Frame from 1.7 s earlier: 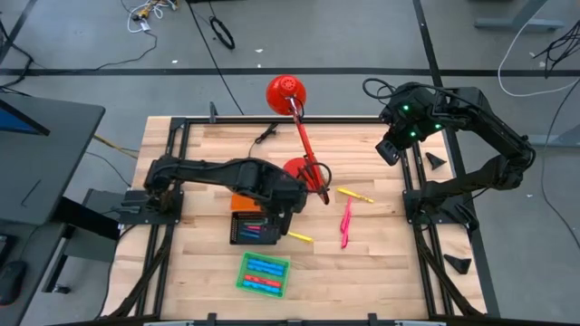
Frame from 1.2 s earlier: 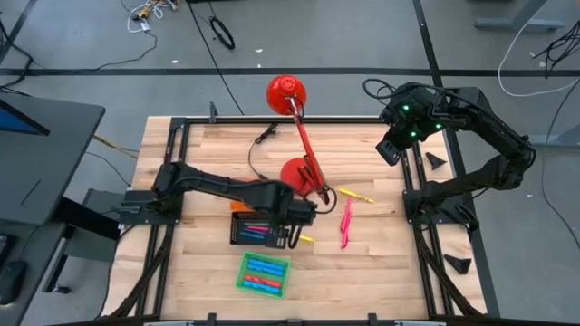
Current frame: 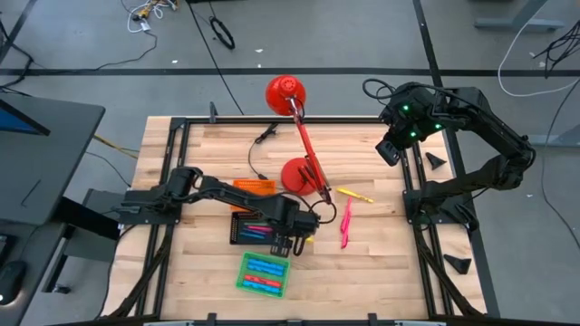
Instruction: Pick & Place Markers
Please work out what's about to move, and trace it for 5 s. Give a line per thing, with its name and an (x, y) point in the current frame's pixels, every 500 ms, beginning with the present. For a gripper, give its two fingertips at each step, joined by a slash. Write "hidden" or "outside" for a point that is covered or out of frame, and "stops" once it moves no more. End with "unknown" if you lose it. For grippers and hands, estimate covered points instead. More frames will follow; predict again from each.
yellow marker: (298, 235) (298, 235) (298, 235) (300, 235) (303, 235) (305, 231) (300, 224) (295, 217) (275, 205) (257, 194) (255, 200)
robot's left gripper: (290, 227)/(287, 241) (289, 227)/(286, 241) (288, 232)/(287, 237) (289, 235)/(289, 236) (288, 232)/(288, 233) (293, 229)/(293, 230) (288, 229)/(288, 230) (283, 217)/(283, 218) (267, 203)/(267, 204) (245, 192)/(245, 194) (246, 194)/(245, 197)
robot's right gripper: (377, 149)/(377, 149) (377, 149)/(377, 149) (377, 149)/(377, 149) (377, 149)/(377, 149) (377, 149)/(377, 149) (377, 149)/(377, 149) (377, 149)/(377, 149) (377, 149)/(377, 149) (375, 148)/(375, 148) (368, 148)/(368, 148) (364, 147)/(364, 147)

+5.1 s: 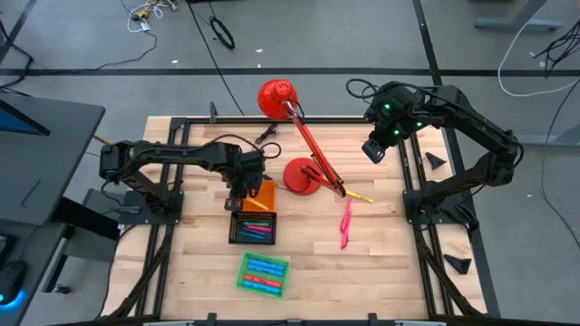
yellow marker: (355, 195) (355, 195) (355, 195) (355, 195) (355, 195) (356, 195) (357, 195) (362, 191) (370, 180) (367, 164) (364, 148)
robot's right gripper: (364, 147)/(364, 147) (367, 147)/(370, 143) (369, 162)/(375, 150) (370, 179)/(375, 167) (364, 196)/(369, 185) (362, 203)/(366, 193) (364, 203)/(365, 199) (368, 201)/(368, 200) (382, 190)/(382, 189) (380, 183)/(380, 183) (372, 164)/(373, 164)

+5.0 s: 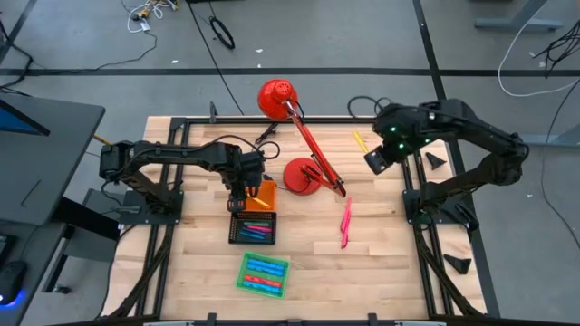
yellow marker: (364, 148) (341, 134) (317, 120) (278, 141) (275, 149) (275, 149) (274, 152) stops
robot's left gripper: (243, 192)/(244, 200) (243, 192)/(244, 200) (243, 192)/(244, 200) (244, 192)/(244, 200) (256, 182)/(256, 191) (260, 171)/(257, 183) (257, 154)/(257, 166) (280, 151)/(279, 166) (283, 151)/(282, 164) (283, 155)/(283, 158) (280, 160)/(280, 163)
robot's right gripper: (372, 164)/(373, 164) (344, 144)/(345, 143) (317, 134)/(317, 134) (279, 152)/(280, 152) (276, 160)/(276, 159) (275, 159)/(275, 158) (275, 162)/(275, 161) (275, 163)/(275, 162) (275, 165)/(275, 164) (275, 166)/(275, 161) (301, 161)/(301, 151)

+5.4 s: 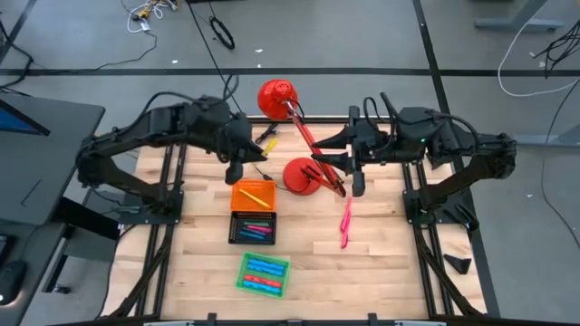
yellow marker: (266, 151) (263, 156) (260, 164) (256, 181) (254, 192) (255, 195) stops
robot's left gripper: (268, 157)/(268, 159) (250, 160)/(250, 162) (250, 167)/(250, 169) (252, 182)/(252, 184) (250, 193)/(249, 195) (250, 192)/(248, 197) (251, 193)/(249, 204) (279, 185)/(279, 196) (289, 168)/(290, 180) (278, 155)/(278, 168) (279, 165)/(279, 177)
robot's right gripper: (312, 157)/(312, 147) (313, 158)/(313, 148) (313, 159)/(313, 149) (313, 159)/(313, 149) (313, 160)/(313, 150) (313, 157)/(313, 147) (314, 159)/(314, 149) (316, 162)/(316, 152) (318, 164)/(318, 155) (328, 194)/(324, 181) (353, 216)/(340, 197)

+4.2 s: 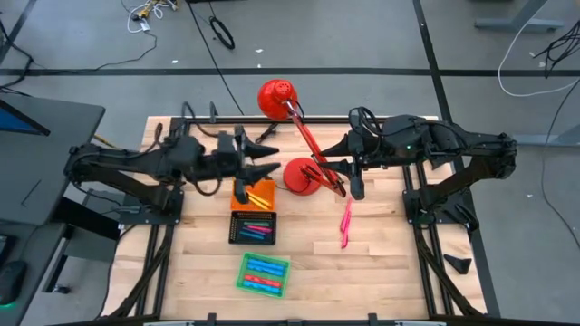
robot's left gripper: (281, 151)/(282, 165) (279, 162)/(279, 174) (279, 164)/(280, 176) (279, 164)/(280, 177) (279, 165)/(279, 177) (279, 170)/(279, 182) stops
robot's right gripper: (318, 165)/(318, 156) (339, 205)/(331, 185) (354, 215)/(342, 197) (365, 210)/(352, 194) (368, 218)/(356, 203) (363, 225)/(354, 210) (361, 227)/(351, 213) (358, 228)/(349, 215) (357, 232)/(347, 219) (357, 233)/(350, 223) (356, 228)/(356, 227)

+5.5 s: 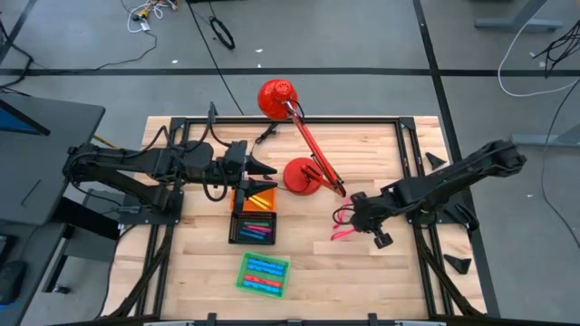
pink marker: (349, 232) (343, 238) (322, 221) (314, 194) (313, 171) (293, 169) (282, 170) (278, 169) (279, 169) (272, 166) (266, 171)
robot's left gripper: (278, 172)/(278, 184) (278, 171)/(278, 183) (278, 168)/(279, 180) (278, 169)/(279, 180) (279, 166)/(280, 178) (283, 169)/(282, 181) (285, 168)/(282, 181) (285, 173)/(284, 179) (286, 173)/(285, 175) (276, 171)/(276, 172) (268, 173)/(268, 175)
robot's right gripper: (357, 230)/(357, 230) (355, 238)/(354, 237) (329, 229)/(328, 228) (316, 199)/(316, 198) (312, 181)/(312, 180) (294, 179)/(294, 178) (281, 178)/(281, 177) (281, 178)/(281, 177) (283, 182)/(283, 173) (320, 174)/(318, 158) (337, 164)/(336, 148)

